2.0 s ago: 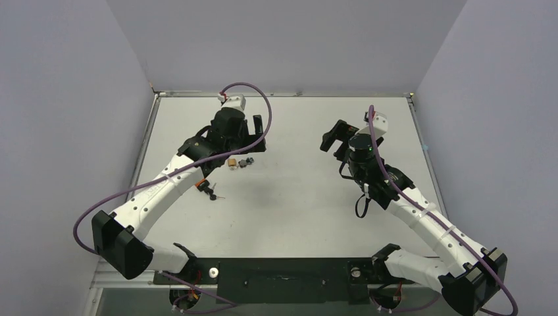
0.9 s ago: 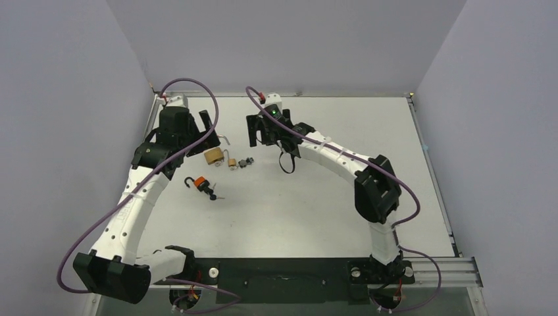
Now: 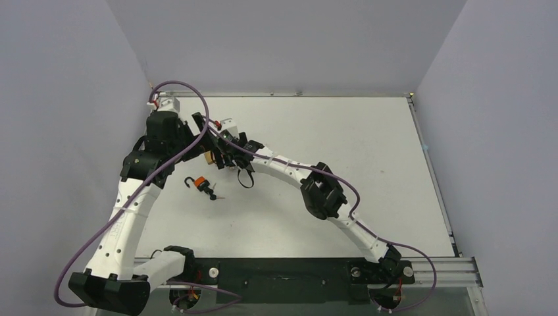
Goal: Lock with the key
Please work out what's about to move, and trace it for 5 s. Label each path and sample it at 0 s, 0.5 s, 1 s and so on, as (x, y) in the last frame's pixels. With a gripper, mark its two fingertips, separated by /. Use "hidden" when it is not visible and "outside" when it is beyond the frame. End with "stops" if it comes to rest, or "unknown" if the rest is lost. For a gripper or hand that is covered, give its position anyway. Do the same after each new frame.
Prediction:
key with grey figurine keychain: hidden hidden hidden (264, 176) (264, 175) (264, 176) (266, 178) (270, 181) (270, 182) (271, 182) (276, 182)
robot's left gripper: (191, 149)/(215, 139) (186, 151)/(211, 139) (186, 151)/(211, 138) (200, 154)/(222, 142) (211, 156)/(232, 146) (197, 150)/(219, 138) (196, 150)/(218, 138) (194, 151)/(217, 139) (193, 151)/(215, 139) (194, 151)/(216, 139) (198, 151)/(220, 139)
robot's right gripper: (224, 161)/(240, 156) (228, 161)/(240, 158) (235, 163)/(238, 162) (262, 162)/(262, 162) (243, 153)/(252, 151) (246, 163)/(253, 162) (251, 174)/(263, 172) (254, 180)/(269, 178) (255, 176)/(264, 175) (258, 176)/(264, 174) (273, 175)/(278, 174)

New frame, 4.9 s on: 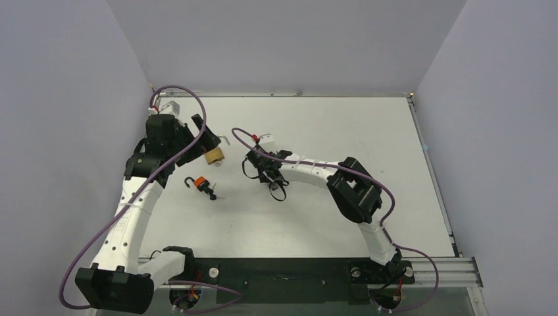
small brass padlock: hidden (282, 146) (285, 161) (286, 171) (282, 172) (278, 170) (277, 171) (279, 159) (282, 134) (276, 124) (277, 123)
key with grey figurine keychain: (275, 184) (284, 168) (302, 187) (311, 197) (307, 195) (298, 195) (296, 196) (283, 182) (287, 159) (282, 148) (285, 147)
robot's left gripper: (197, 151)/(219, 140) (230, 136)/(249, 134) (258, 134)/(268, 150) (269, 149)/(267, 164) (271, 158)/(269, 168) (271, 162)/(270, 168) (270, 166)/(270, 167) (274, 152)/(274, 152) (273, 127)/(273, 127) (267, 118)/(267, 118) (267, 115)/(267, 115)
robot's right gripper: (268, 176)/(273, 175) (284, 152)/(290, 151) (292, 167)/(296, 164) (291, 181)/(294, 177) (287, 181)/(289, 177) (282, 180)/(285, 176) (282, 179)/(285, 176) (283, 167)/(300, 153) (289, 144)/(302, 129) (284, 140)/(287, 122) (285, 128)/(283, 117)

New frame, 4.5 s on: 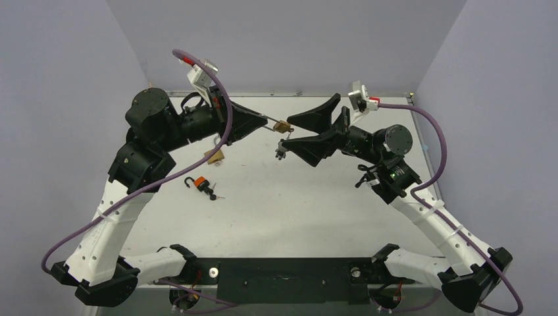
key with grey figurine keychain: (282, 148) (285, 147) (287, 146) (290, 143) (294, 147) (299, 148) (298, 146) (297, 146) (293, 143) (293, 151) (288, 156)
robot's left gripper: (267, 118)/(267, 118) (267, 115)/(267, 115) (268, 113)/(268, 113) (269, 112)/(269, 112) (271, 113)/(271, 113) (275, 116)/(275, 116) (275, 117)/(275, 117) (278, 114)/(278, 114) (283, 113)/(283, 113) (281, 122)/(281, 122) (274, 125)/(274, 125)
robot's right gripper: (284, 140)/(288, 121) (285, 128)/(283, 117) (285, 128)/(283, 117) (281, 129)/(280, 120) (282, 128)/(281, 126) (286, 132)/(285, 131) (283, 131)/(282, 130) (280, 127)/(279, 126) (278, 122)/(278, 121) (280, 123)/(278, 117) (299, 134)/(299, 125)

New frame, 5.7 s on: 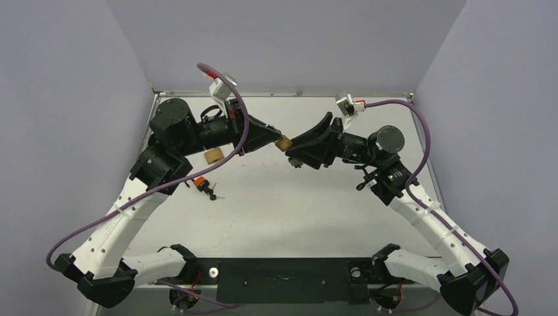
small brass padlock: (280, 140) (279, 139) (276, 124) (305, 154) (335, 169) (342, 171) stops
key with grey figurine keychain: (295, 160) (289, 163) (298, 157) (331, 159) (353, 170) (354, 179) stops
robot's left gripper: (281, 133)/(281, 133) (280, 132)/(280, 132) (271, 111)/(271, 111) (302, 152)/(302, 152) (342, 164)/(342, 164) (341, 169)/(347, 167) (318, 149)/(327, 148) (234, 147)/(245, 141) (188, 181)/(199, 170) (193, 187)/(204, 176) (199, 181)/(208, 172)
robot's right gripper: (287, 150)/(287, 145) (287, 150)/(287, 150) (296, 154)/(296, 154) (333, 151)/(333, 151) (359, 165)/(359, 165) (354, 170)/(360, 174) (346, 160)/(357, 167) (327, 156)/(339, 161) (312, 157)/(325, 161) (309, 158)/(322, 162) (306, 157)/(318, 161)

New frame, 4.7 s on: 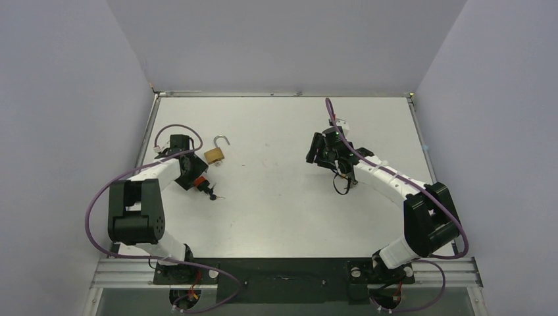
orange padlock: (198, 182) (203, 180) (206, 180) (223, 177) (235, 171) (244, 166) (249, 163) (254, 160) (260, 158) (270, 158) (277, 158)
black-headed keys: (213, 194) (214, 193) (214, 193) (233, 189) (245, 183) (252, 181) (258, 179) (263, 177) (270, 177) (280, 179) (288, 180)
robot's left gripper: (195, 183)/(204, 173) (200, 181)/(210, 173) (204, 180)/(210, 175) (224, 182)/(229, 175) (237, 172)/(241, 165) (244, 168)/(248, 160) (249, 166)/(253, 159) (252, 165)/(256, 157) (258, 149)/(264, 142) (254, 148)/(259, 139) (256, 149)/(259, 139)
robot's right gripper: (308, 158)/(321, 162) (304, 156)/(316, 160) (297, 158)/(308, 162) (268, 165)/(278, 166) (252, 169)/(263, 167) (248, 170)/(260, 168) (251, 166)/(258, 166) (253, 165)/(257, 164) (274, 148)/(278, 148) (283, 148)/(287, 148) (279, 159)/(283, 157)

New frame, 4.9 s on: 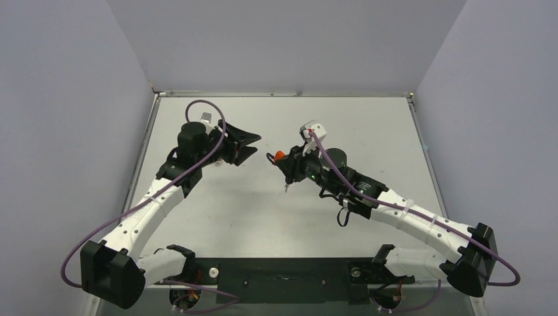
orange padlock: (277, 158) (276, 156) (275, 153) (275, 152) (276, 151) (279, 146) (281, 144) (281, 146) (280, 150) stops
black-headed keys: (288, 181) (289, 177) (290, 173) (287, 175) (289, 173) (294, 167) (300, 164) (303, 166) (301, 167) stops
robot's left gripper: (257, 147)/(259, 138) (258, 152)/(260, 141) (263, 153)/(265, 142) (268, 152)/(269, 145) (270, 147)/(270, 146) (271, 139)/(271, 138) (266, 138)/(266, 138) (267, 139)/(267, 139) (268, 143)/(269, 143) stops
robot's right gripper: (278, 160)/(282, 158) (278, 156)/(281, 154) (275, 157)/(279, 155) (275, 157)/(279, 155) (274, 157)/(278, 155) (280, 149)/(282, 148) (286, 142)/(286, 142) (285, 150)/(284, 149) stops

